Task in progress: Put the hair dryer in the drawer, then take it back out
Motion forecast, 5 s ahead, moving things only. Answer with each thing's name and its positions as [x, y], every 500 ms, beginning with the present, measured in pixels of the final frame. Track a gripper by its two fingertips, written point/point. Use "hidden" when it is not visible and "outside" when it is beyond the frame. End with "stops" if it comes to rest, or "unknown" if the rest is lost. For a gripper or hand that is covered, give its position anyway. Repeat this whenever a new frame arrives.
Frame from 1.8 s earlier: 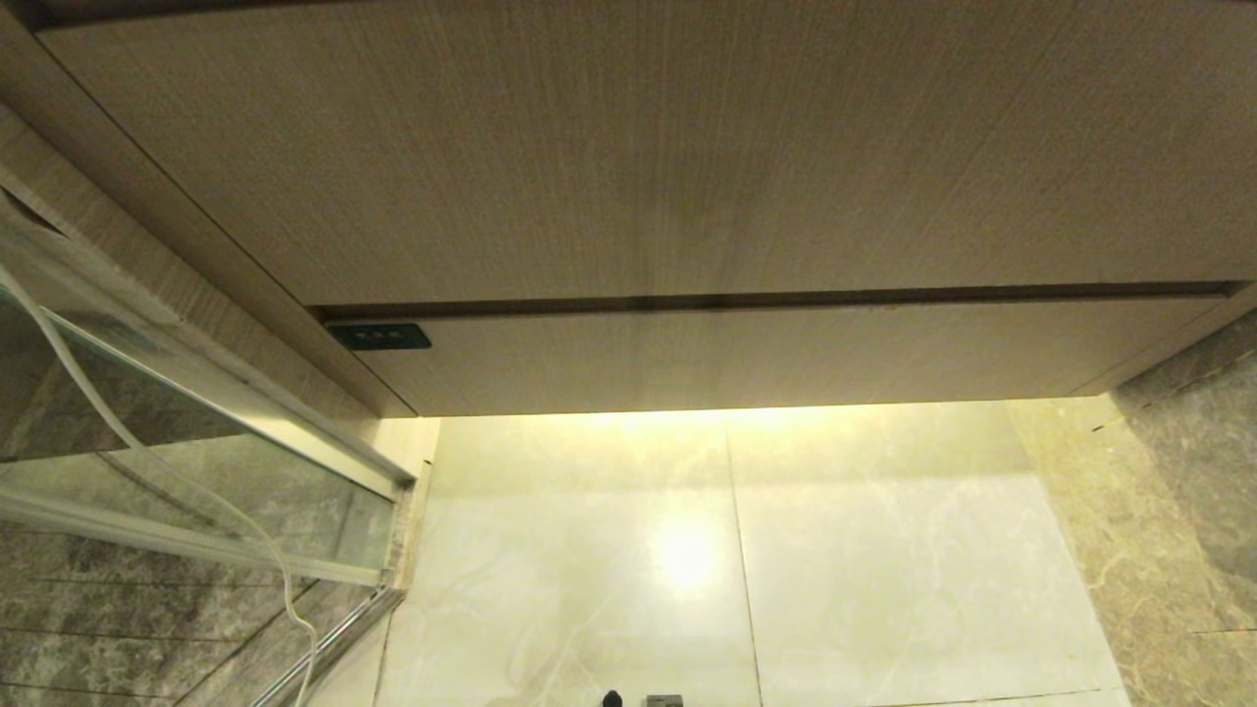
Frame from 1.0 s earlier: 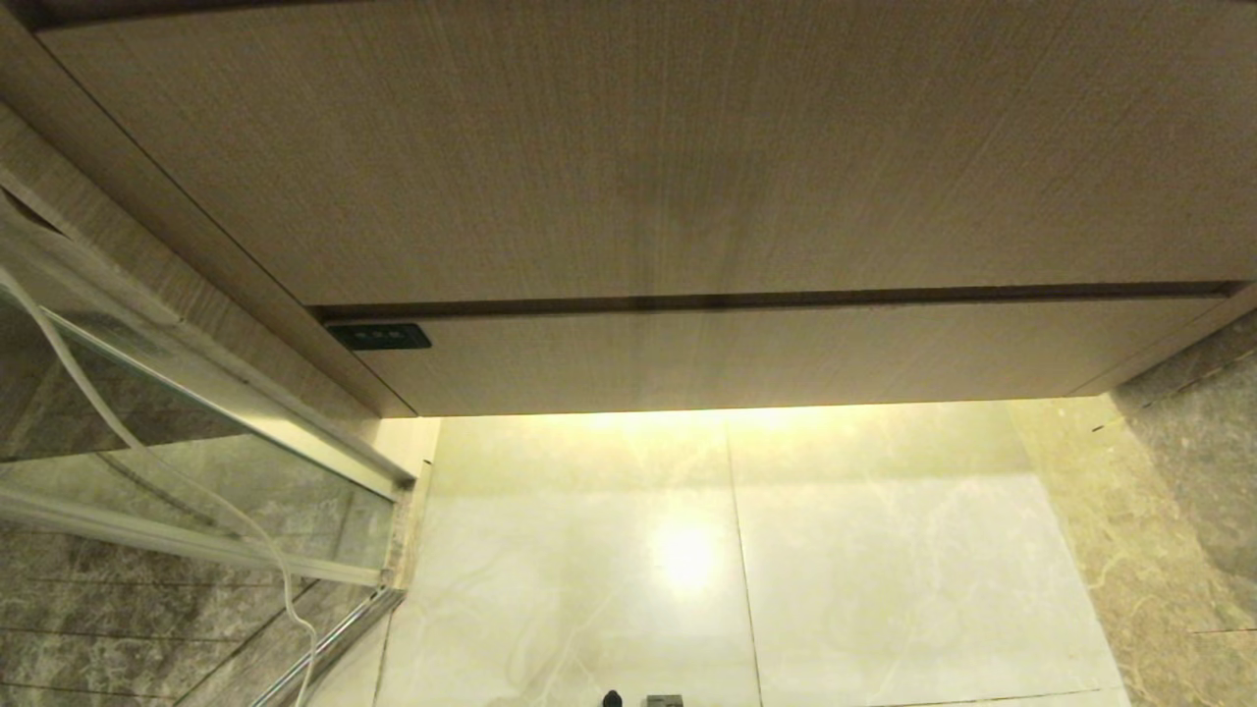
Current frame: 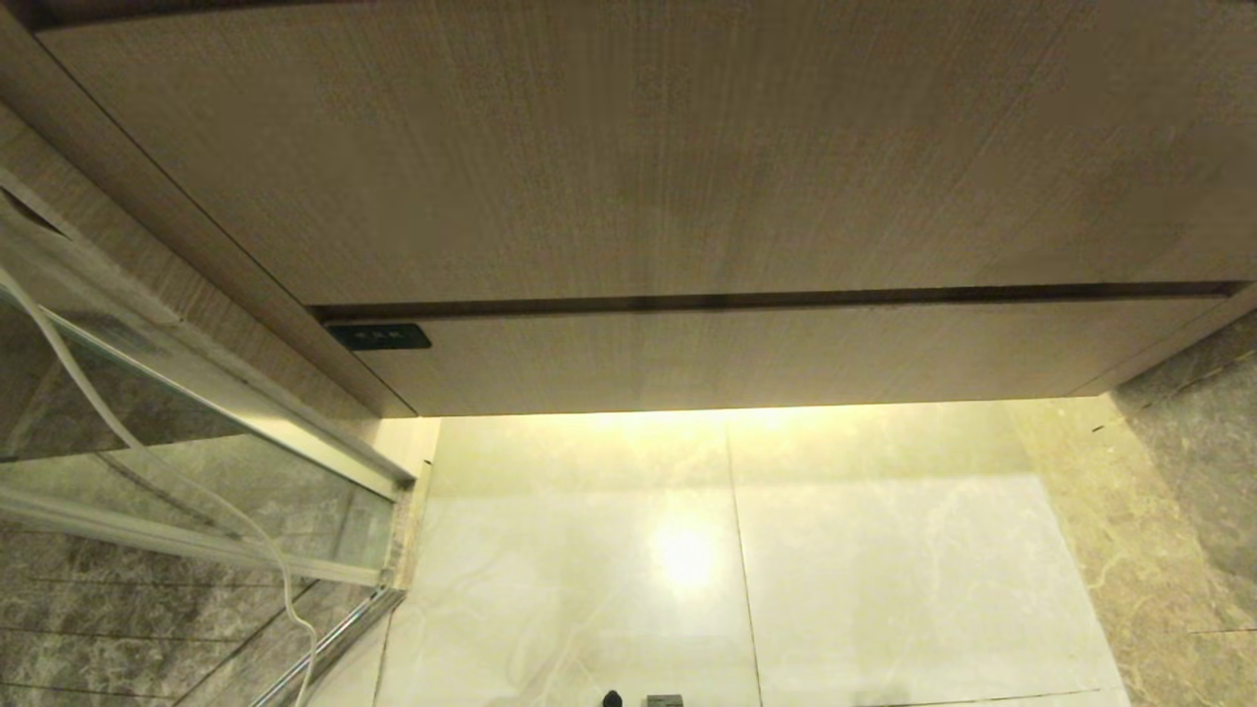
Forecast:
robot's right gripper: outside [1160, 456]/[1162, 455] [1058, 545]/[1073, 497] [987, 559]/[981, 457] [895, 452]/[918, 351] [887, 432]/[910, 330] [880, 405]/[905, 308] [869, 394]/[895, 301] [865, 384]/[891, 295] [865, 389]/[891, 302] [892, 423]/[912, 337]

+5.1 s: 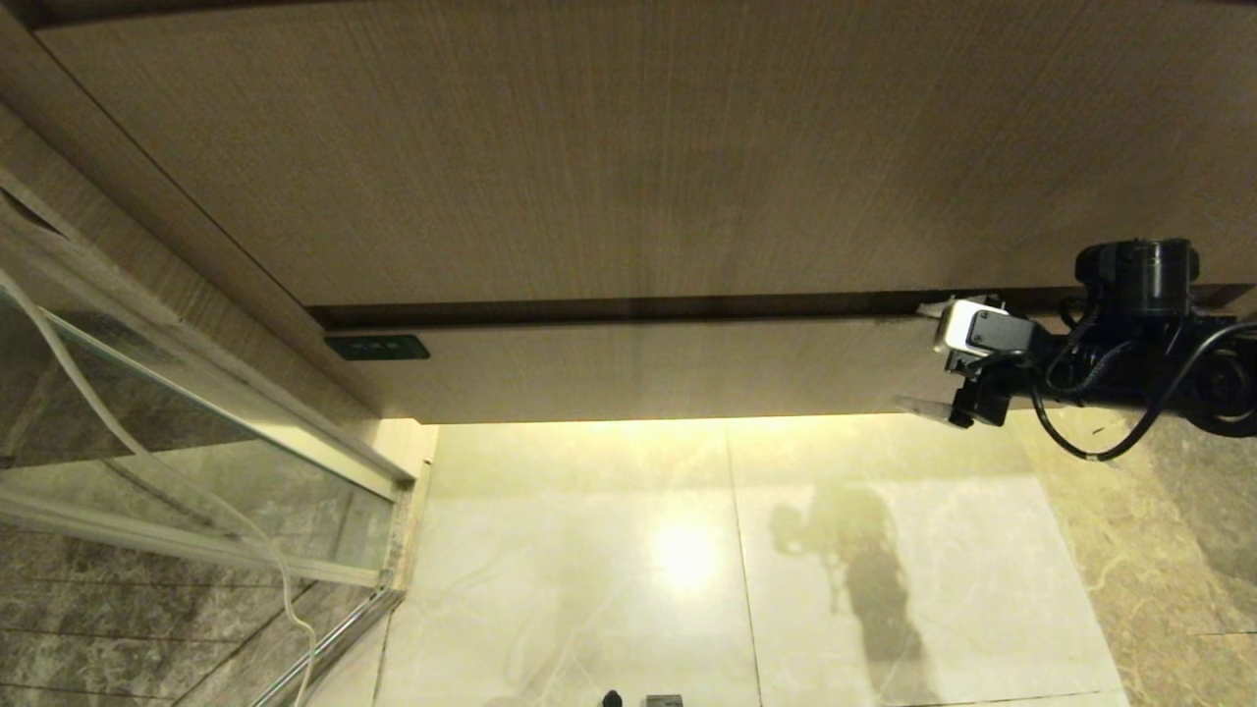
light wooden drawer: [762, 365] [764, 397] [766, 407] [767, 414] [768, 423] [771, 440] [775, 463] [779, 491] [782, 511] stops
robot's right gripper: [901, 433]/[920, 347] [913, 444]/[932, 358] [925, 458]/[945, 368] [963, 491]/[984, 388] [1018, 559]/[1049, 448] [1118, 619]/[1164, 555] [1246, 584]/[1249, 582] outside [1230, 538]/[1233, 536] [1210, 545]/[1213, 544] outside

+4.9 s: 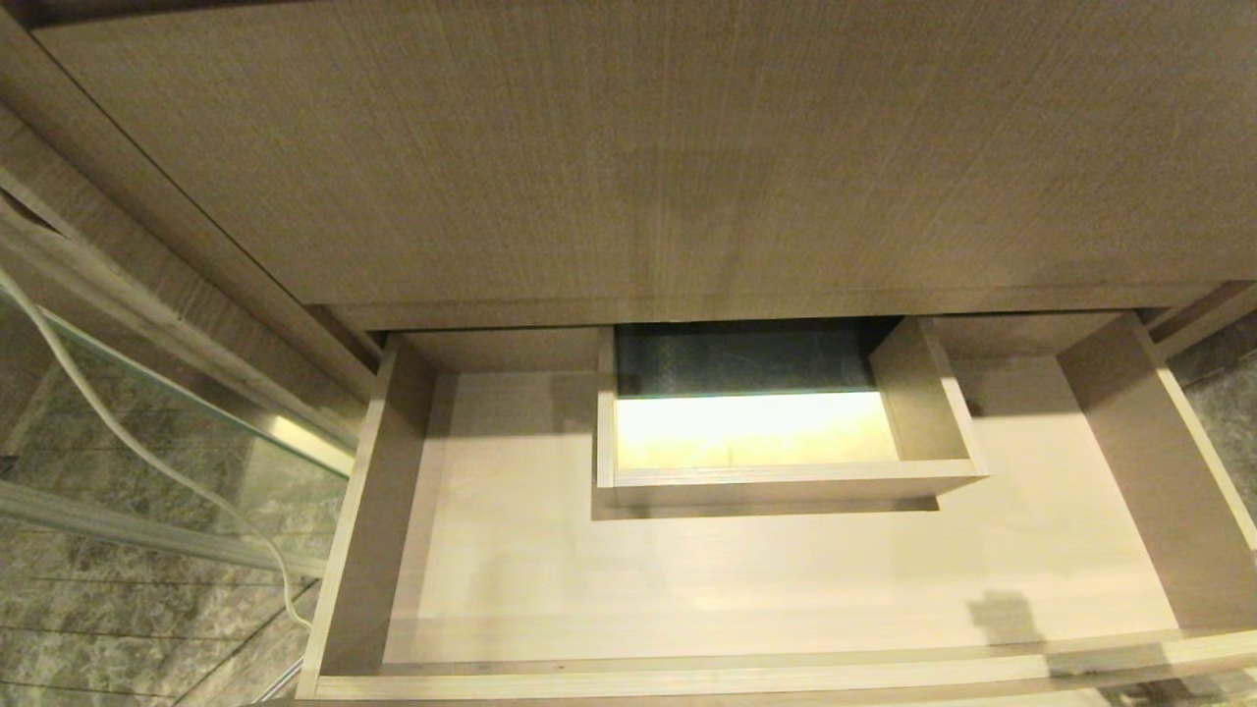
light wooden drawer: [782, 517] [782, 517] [782, 517] [782, 517] [782, 517] [782, 517] [781, 517] [778, 523] [770, 535] [760, 547] [753, 555]

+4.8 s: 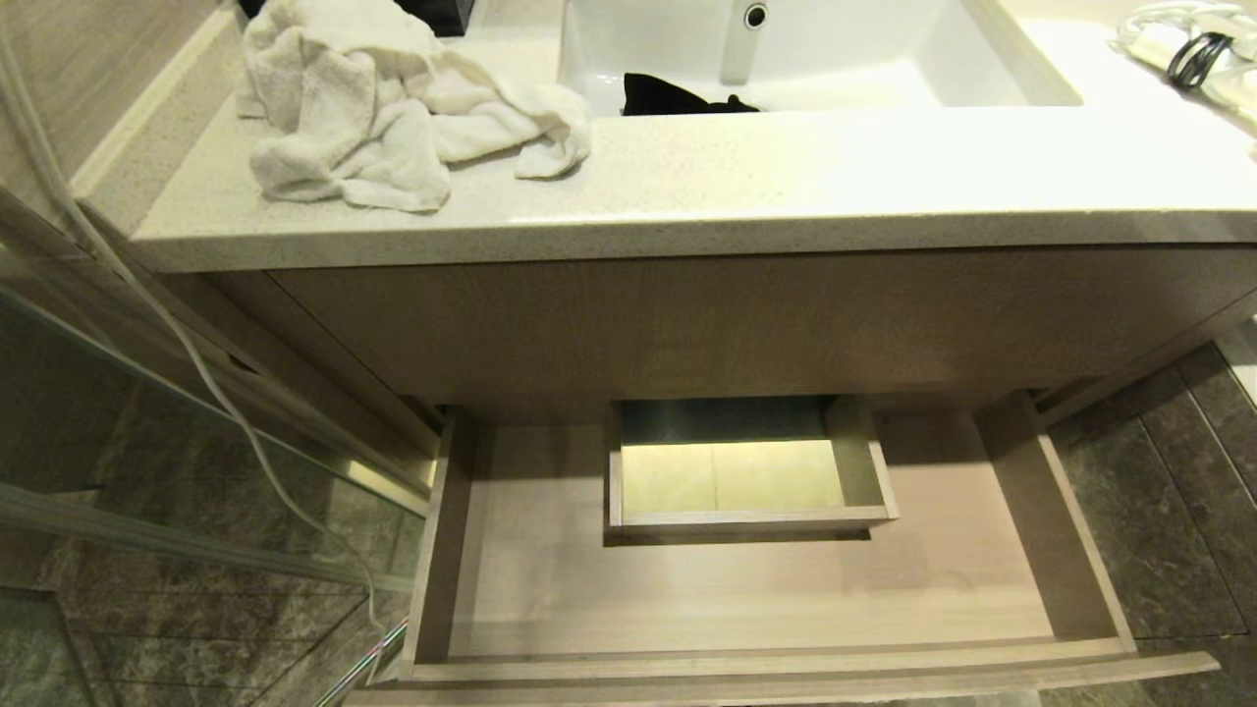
light wooden drawer: [754, 554] [751, 558] [749, 562] [746, 566] [746, 566] [747, 571] [751, 598] [756, 633] [762, 660] stops
white hair dryer with bundled cord: [1237, 83] [1214, 119] [1191, 155] [1173, 185] [1173, 185] [1178, 192] [1204, 225] [1235, 269] [1251, 298] stops

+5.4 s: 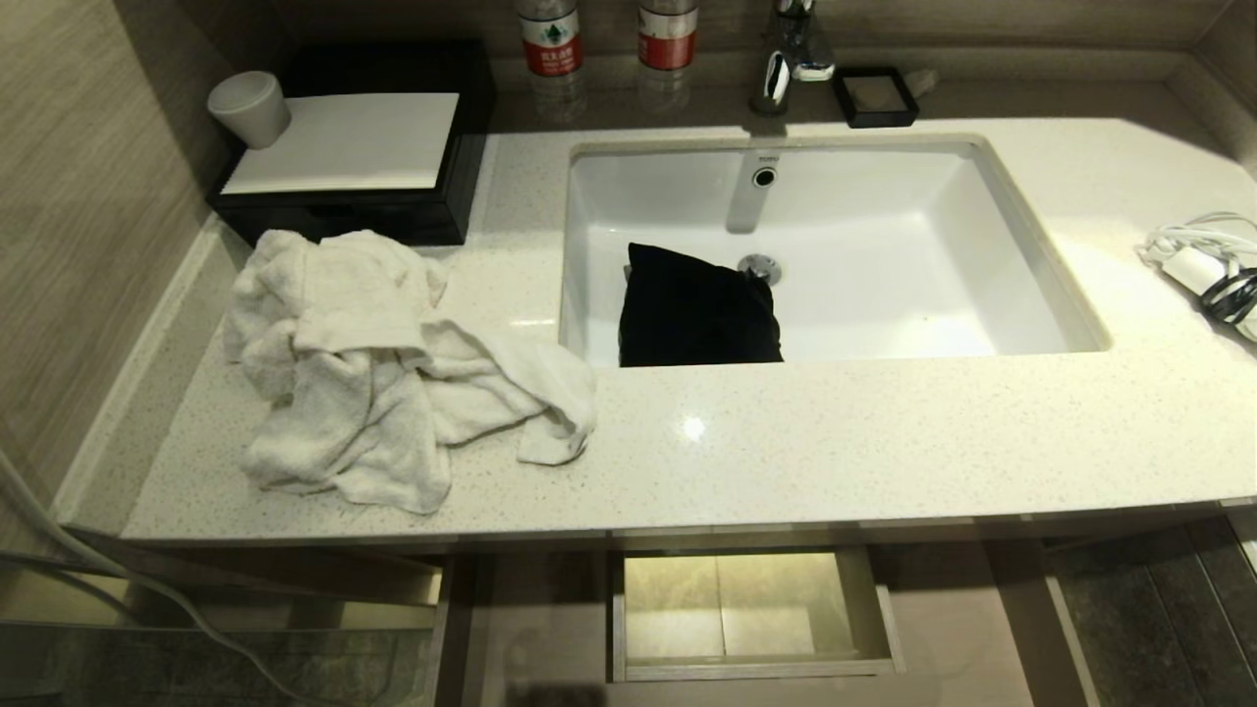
robot's right gripper: outside outside outside outside outside outside outside outside outside outside [1248, 380]/outside

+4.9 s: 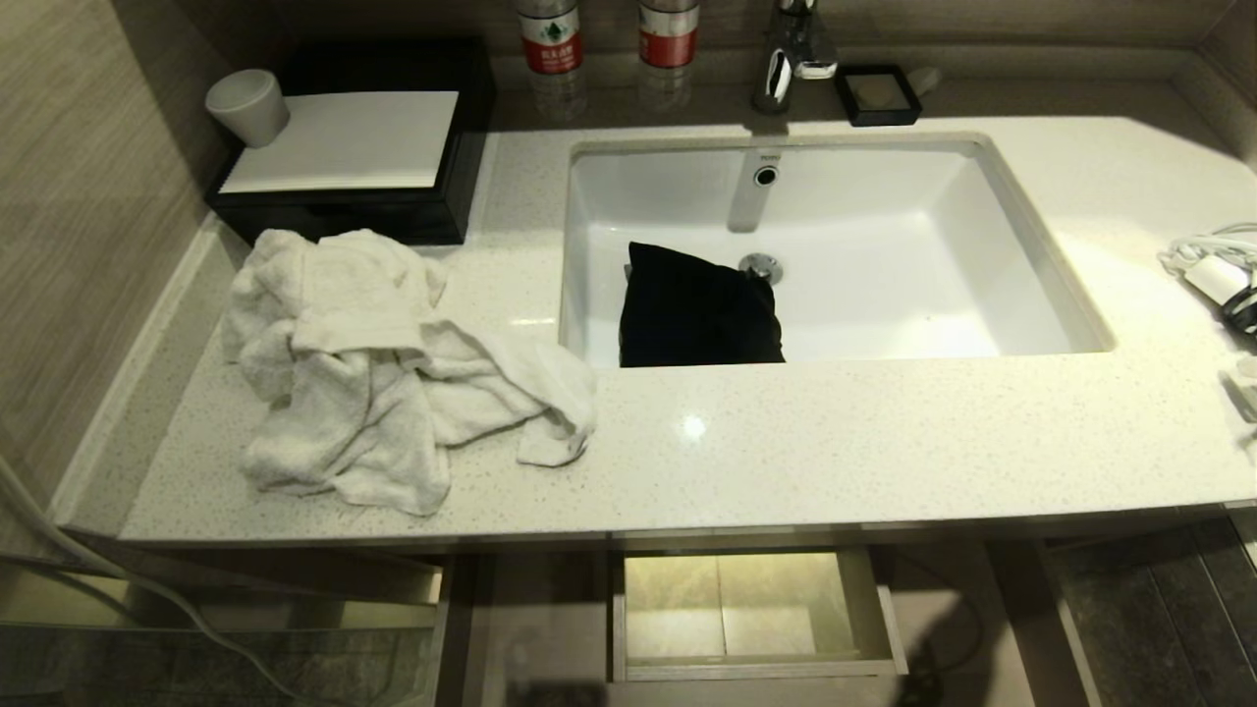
white hair dryer with bundled cord: [1255, 306] [1255, 308] [1255, 310] [1255, 322] [1254, 310] [1255, 268] [1255, 217] [1255, 200] stops
robot's right gripper: [1247, 379]/outside [1245, 389]/outside [1247, 388]/outside outside outside outside outside outside outside stops

